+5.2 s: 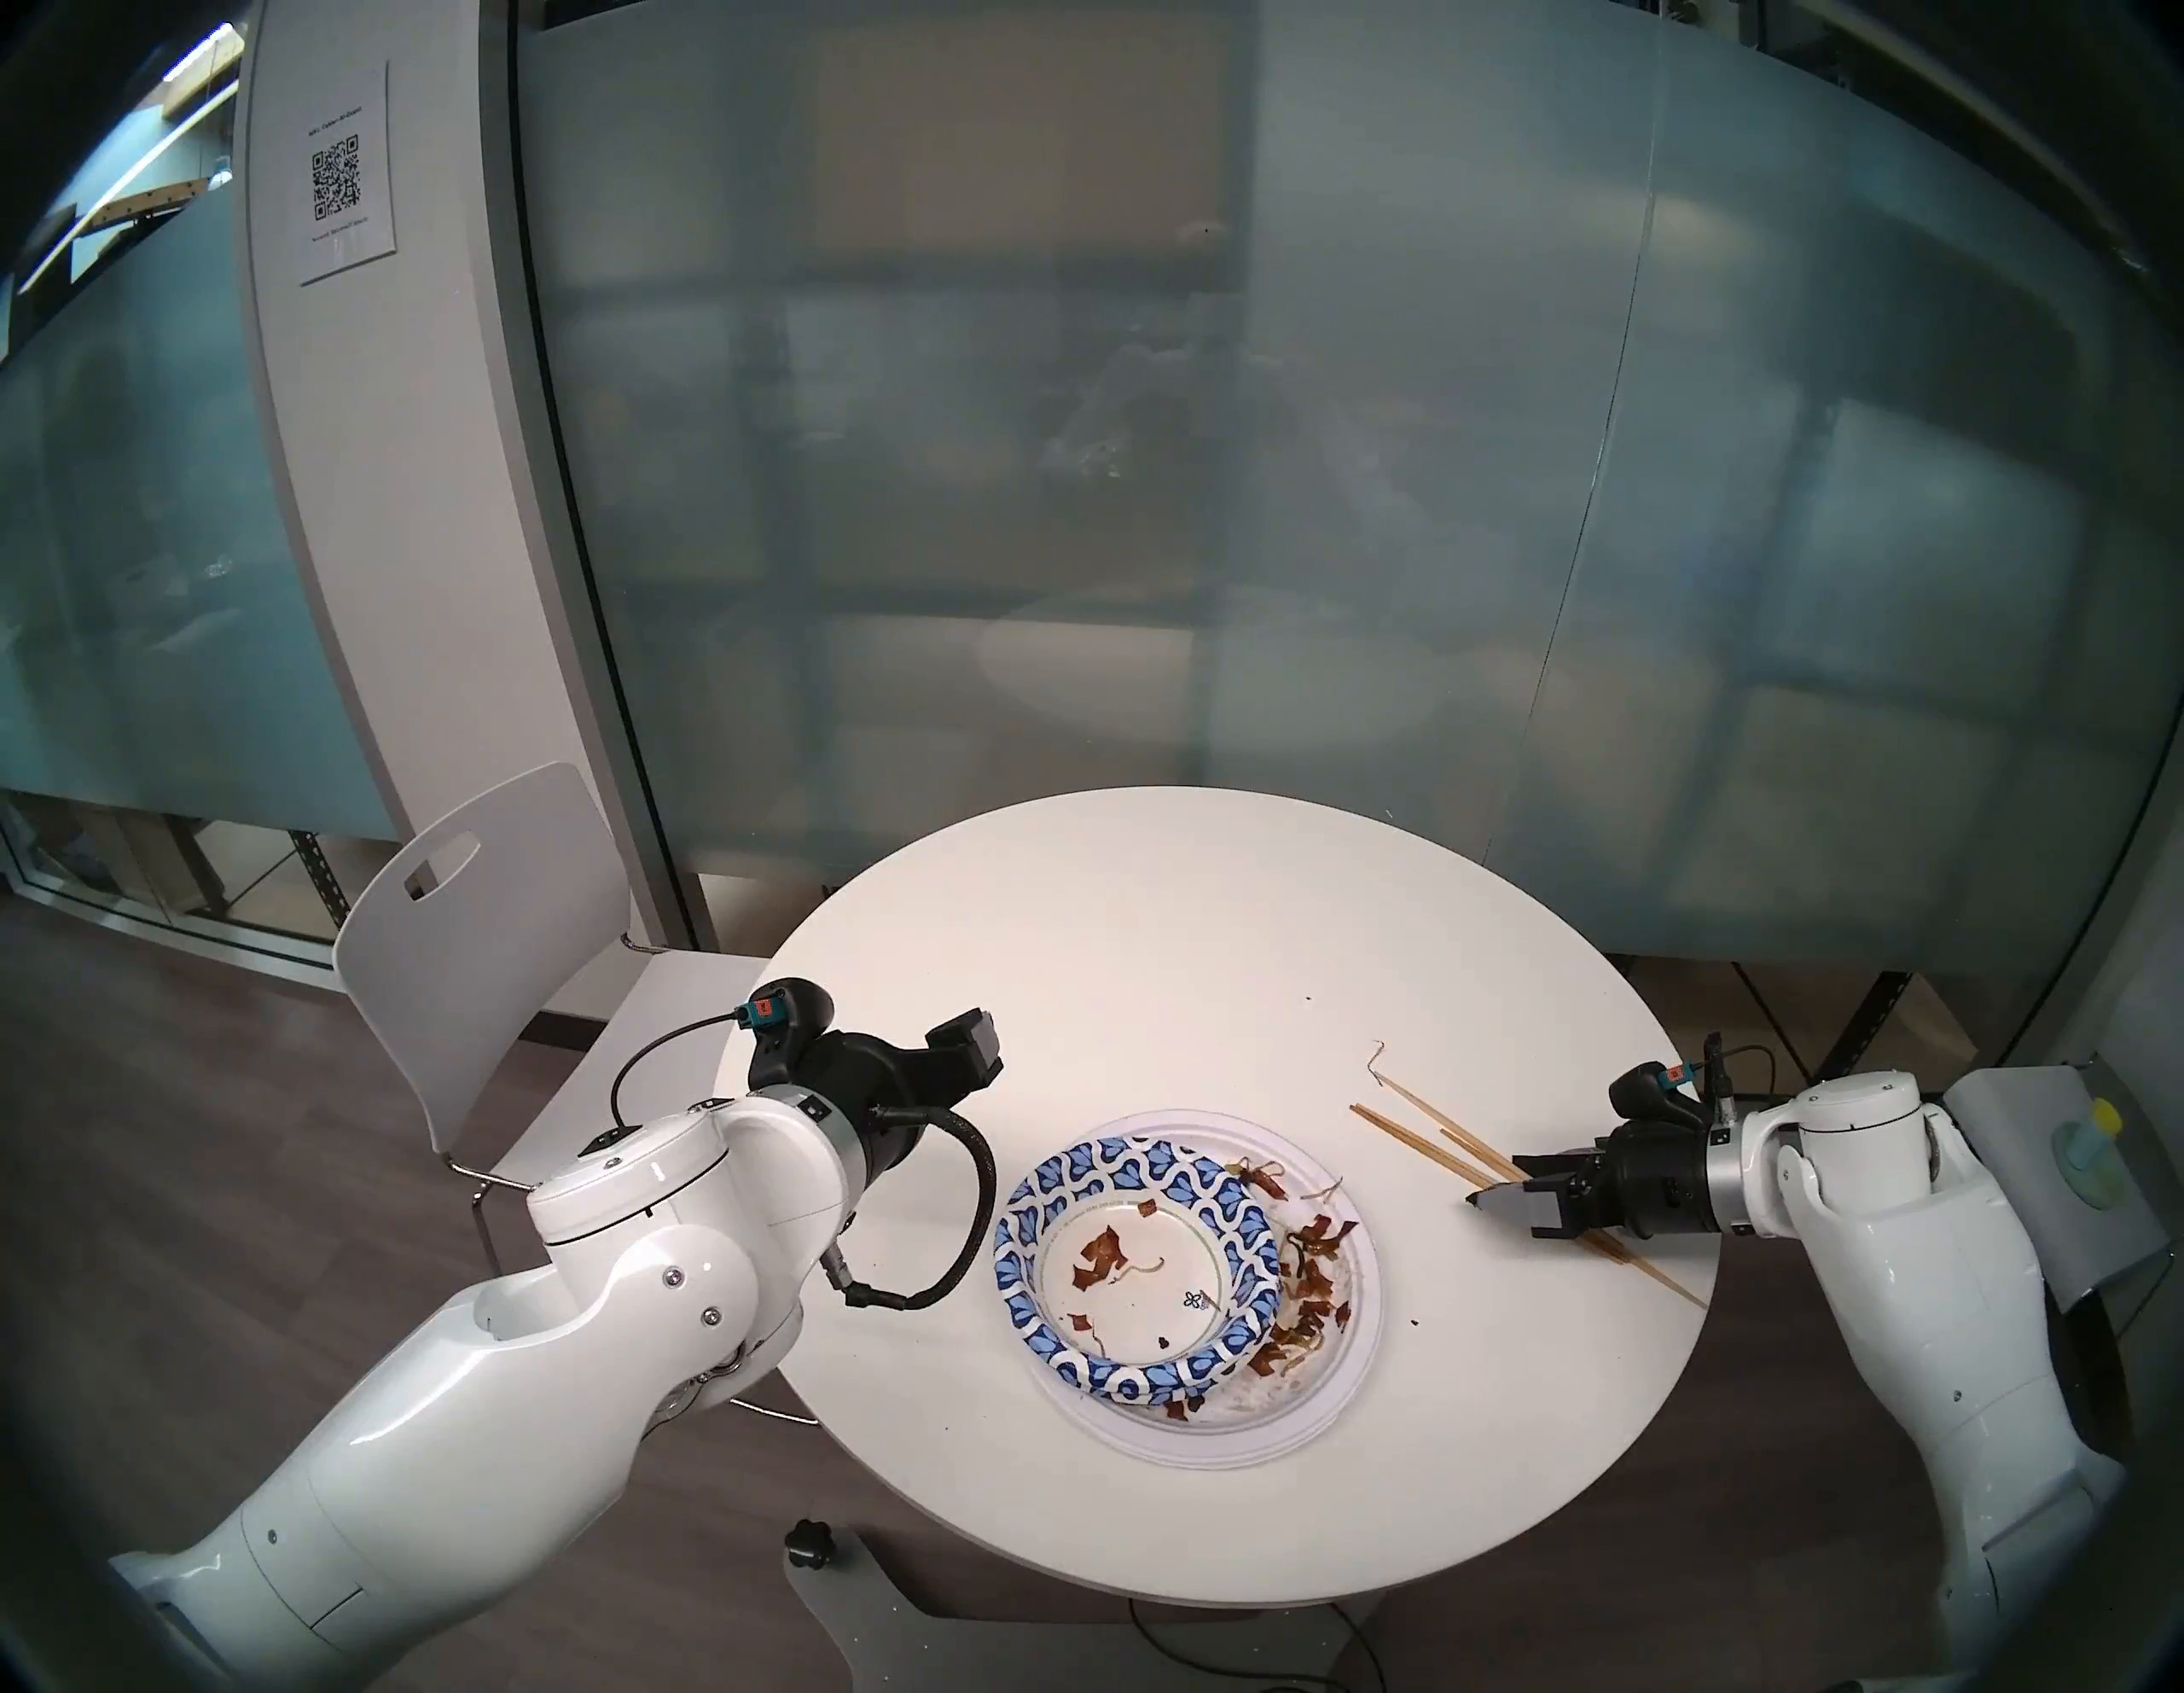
wooden chopstick: (1491, 1184) (1489, 1188) (1488, 1191) (1490, 1190) (1491, 1185) (1489, 1177) (1483, 1176) (1478, 1188) (1490, 1206) (1469, 1180) (1447, 1168)
wooden chopstick: (1539, 1188) (1532, 1199) (1529, 1205) (1529, 1205) (1530, 1202) (1529, 1195) (1523, 1197) (1519, 1212) (1529, 1227) (1510, 1209) (1482, 1209)
robot's right gripper: (1515, 1170)/(1469, 1195) (1509, 1185)/(1464, 1214) (1513, 1188)/(1465, 1232) (1519, 1185)/(1478, 1226) (1517, 1183)/(1490, 1211) (1506, 1184)/(1488, 1202) (1496, 1188)/(1492, 1192) (1483, 1204)/(1480, 1208) (1494, 1215)/(1492, 1217) (1470, 1198)/(1467, 1199) (1433, 1172)/(1430, 1174)

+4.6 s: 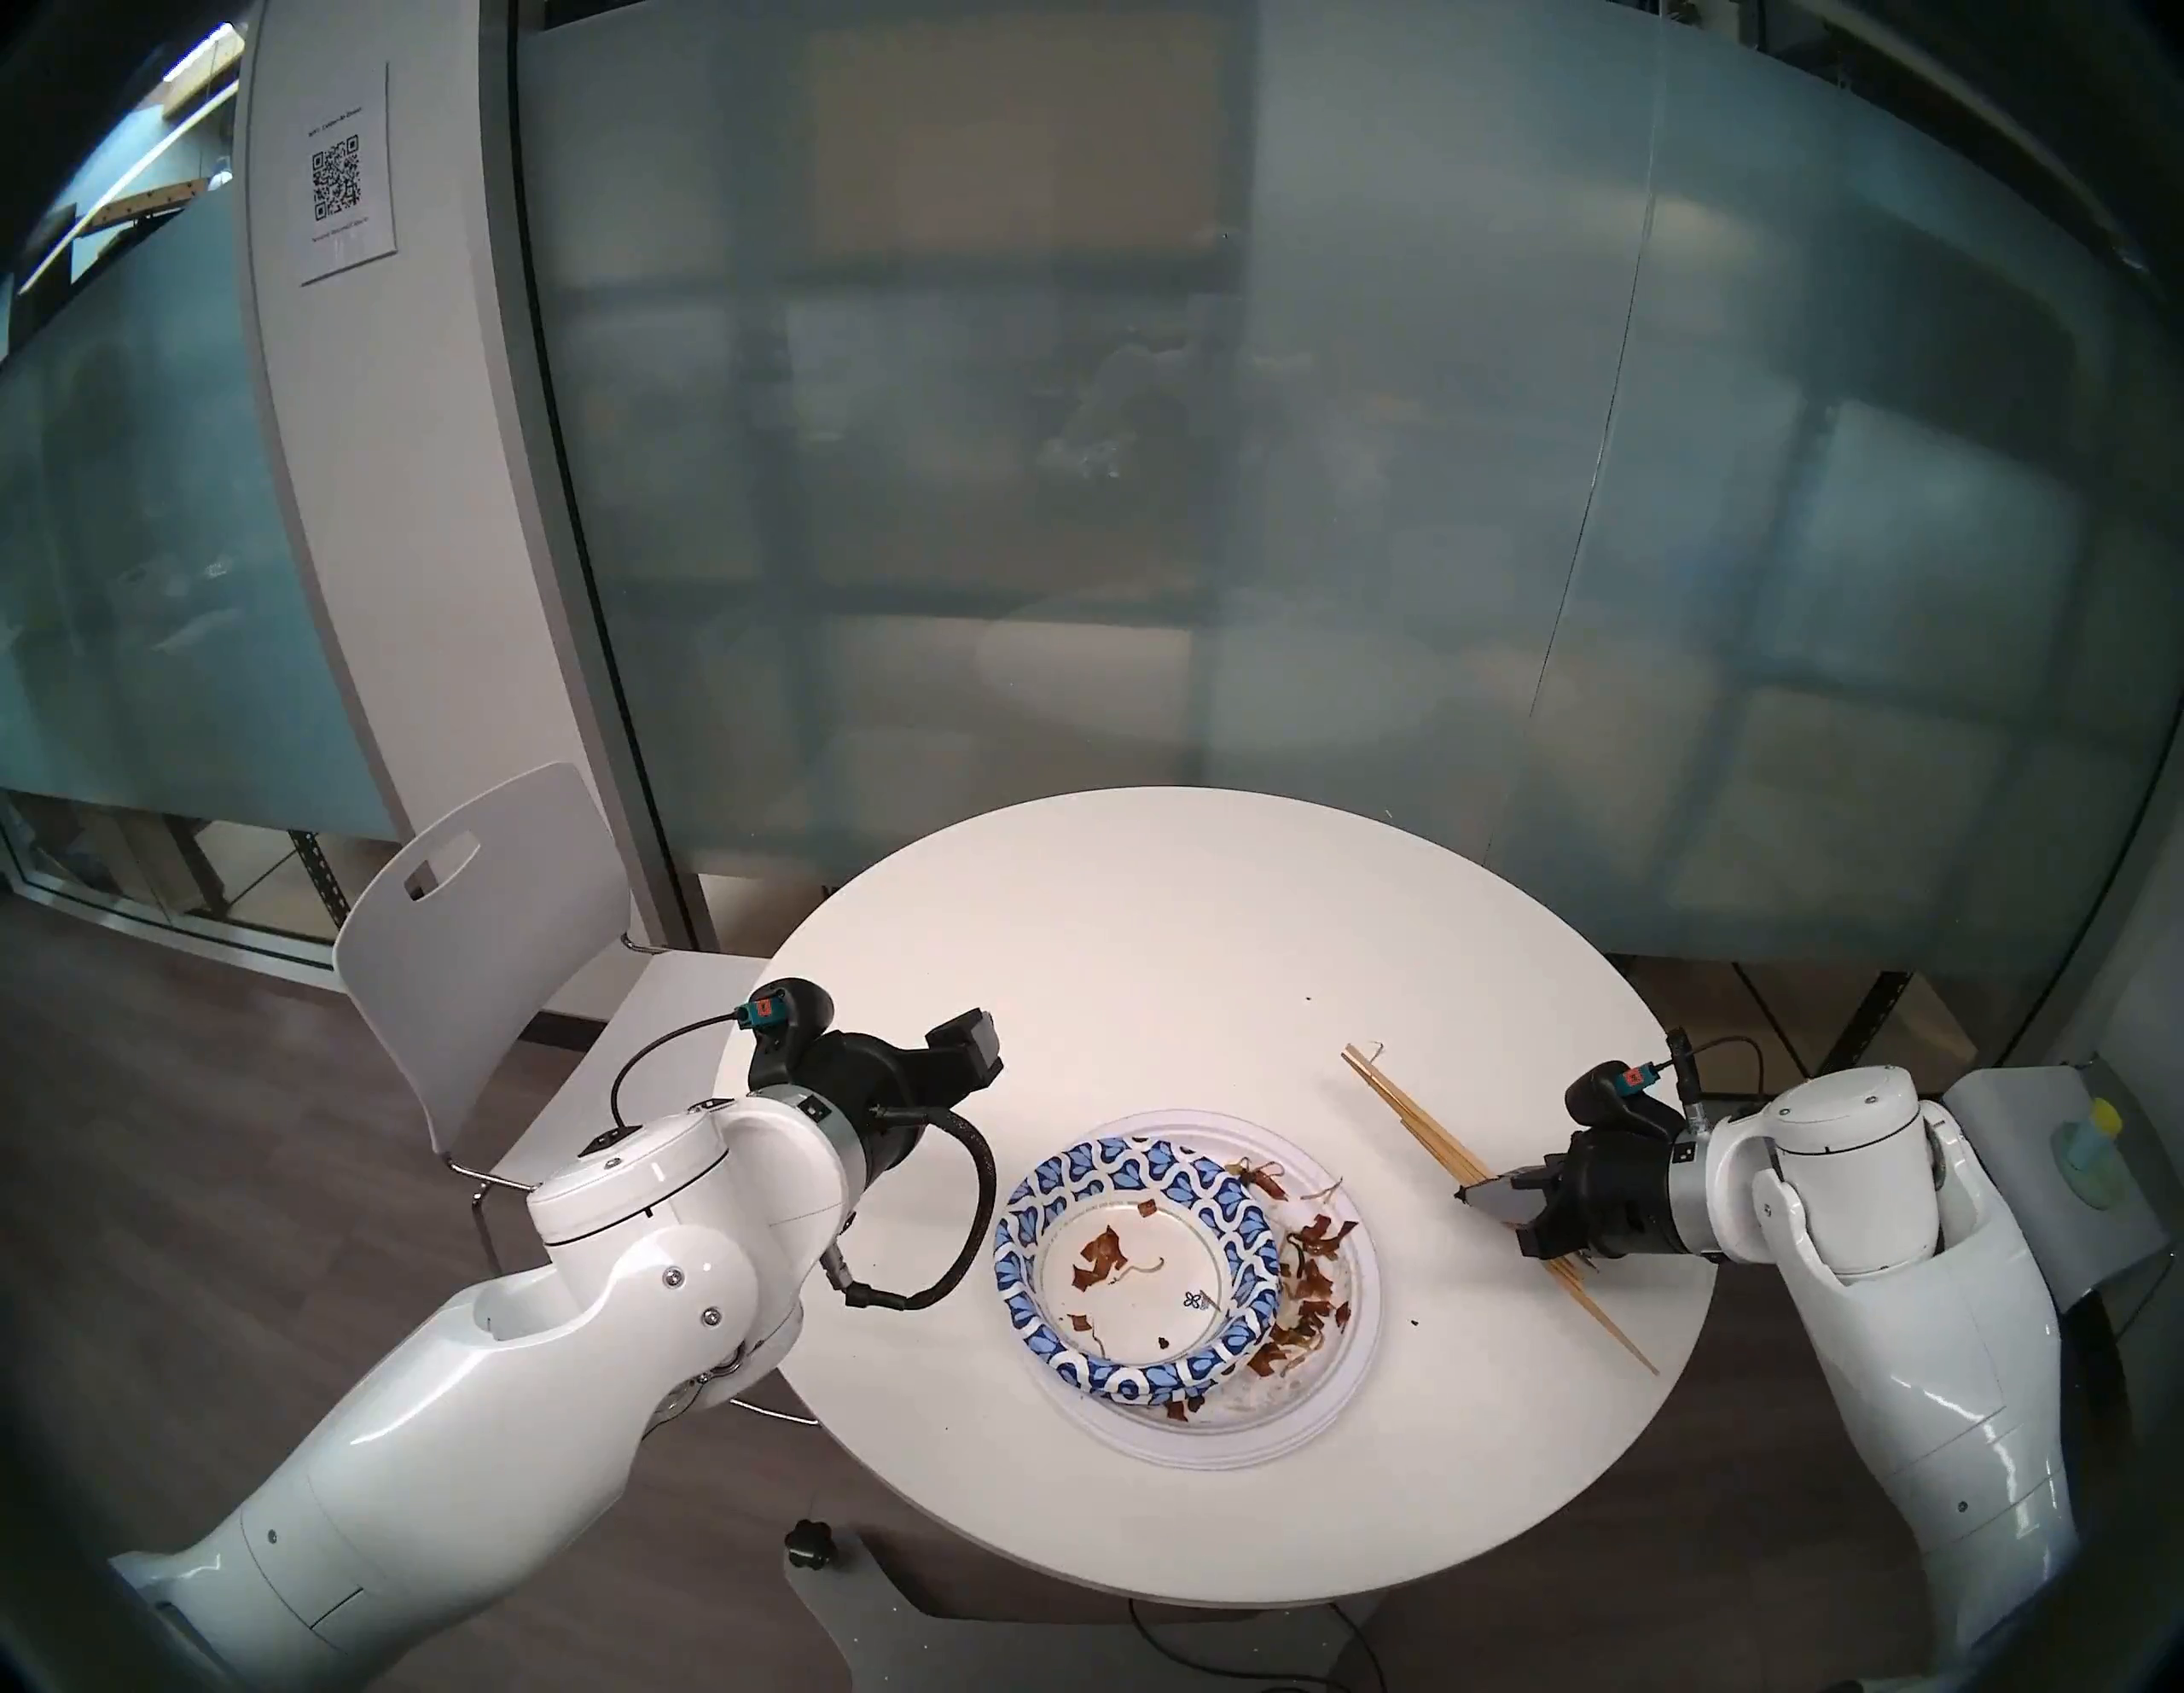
wooden chopstick: (1464, 1174) (1443, 1167) (1417, 1166) (1370, 1195) (1330, 1216) (1319, 1229) (1315, 1227) (1306, 1214) stops
wooden chopstick: (1505, 1205) (1476, 1211) (1443, 1220) (1388, 1247) (1343, 1265) (1335, 1274) (1332, 1268) (1325, 1253) stops
robot's right gripper: (1465, 1188)/(1463, 1190) (1429, 1176)/(1426, 1177) (1407, 1181)/(1404, 1182) (1343, 1208)/(1340, 1208) (1315, 1217)/(1313, 1216) (1306, 1230)/(1303, 1229) (1305, 1225)/(1302, 1225) (1294, 1211)/(1291, 1210) (1294, 1195)/(1291, 1195) (1289, 1202)/(1285, 1201) (1283, 1190)/(1264, 1188)

